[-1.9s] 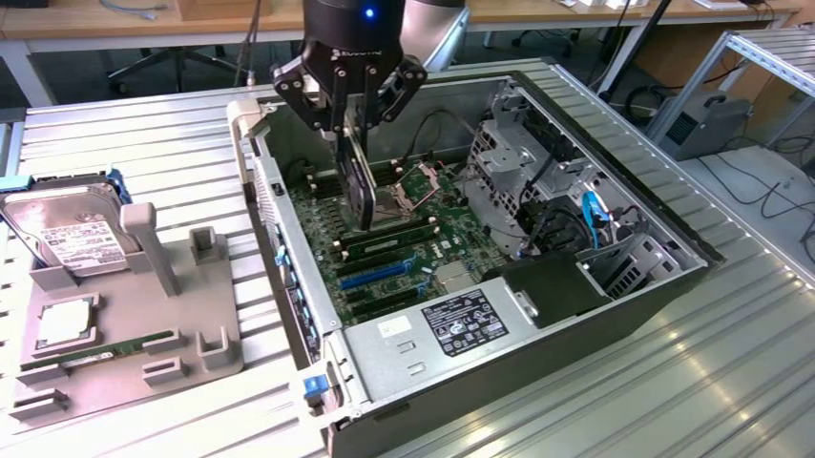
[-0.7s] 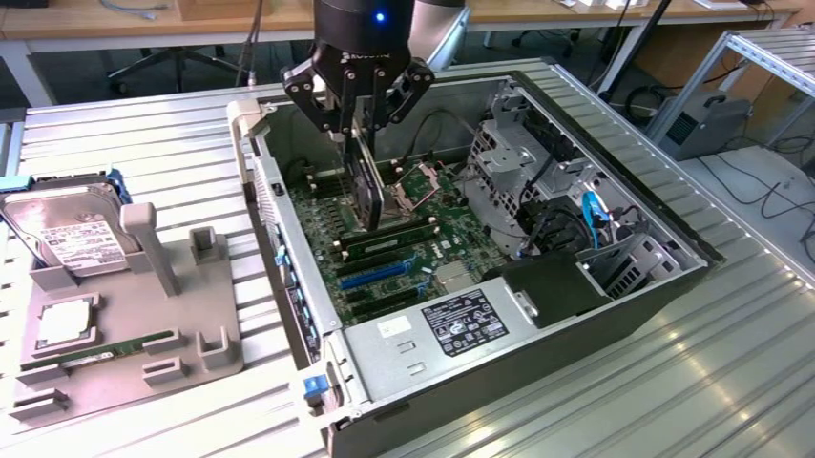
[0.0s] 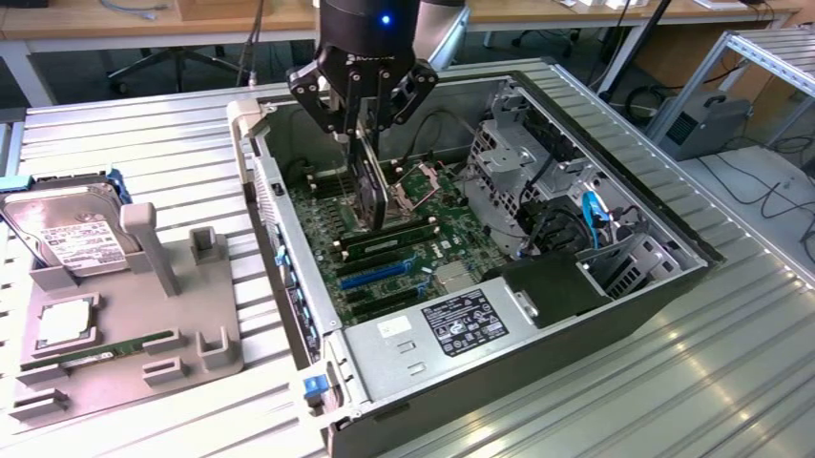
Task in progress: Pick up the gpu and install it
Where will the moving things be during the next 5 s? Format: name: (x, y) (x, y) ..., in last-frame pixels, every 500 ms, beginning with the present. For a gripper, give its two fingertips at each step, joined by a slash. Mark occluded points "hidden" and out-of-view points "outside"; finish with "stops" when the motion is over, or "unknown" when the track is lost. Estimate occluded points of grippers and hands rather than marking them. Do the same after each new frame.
graphics card: (364, 168) (367, 168) (369, 168) (372, 168) (374, 168) (377, 168) (380, 168) (382, 168) (385, 168) (388, 168) (392, 168)
gripper: (368, 155)/(352, 158) (370, 156)/(355, 158) (373, 156)/(357, 159) (375, 157)/(360, 159) (377, 157)/(362, 159) (380, 158)/(365, 160) (382, 158)/(367, 161) (384, 159)/(369, 161) (387, 160)/(372, 162) stops

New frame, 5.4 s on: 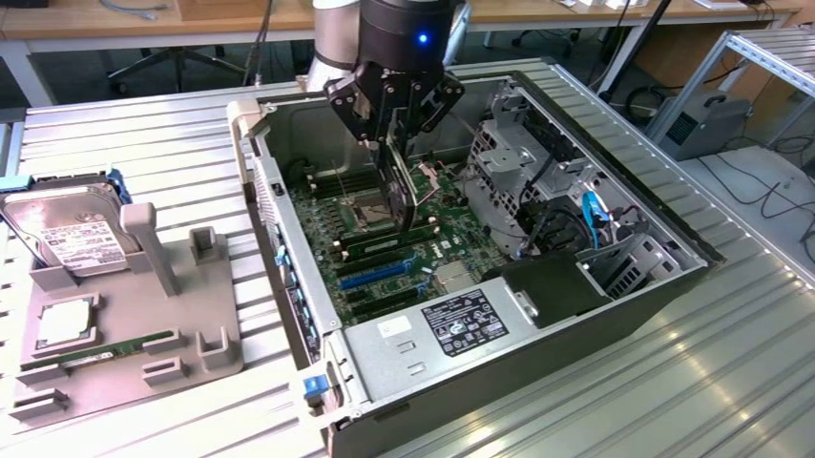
graphics card: (395, 168) (400, 168) (404, 168) (406, 168) (409, 168) (412, 168) (414, 168) stops
gripper: (395, 161)/(381, 163) (400, 161)/(386, 163) (405, 161)/(391, 163) (408, 161)/(394, 163) (411, 161)/(396, 163) (413, 161)/(399, 163) (414, 161)/(400, 164) stops

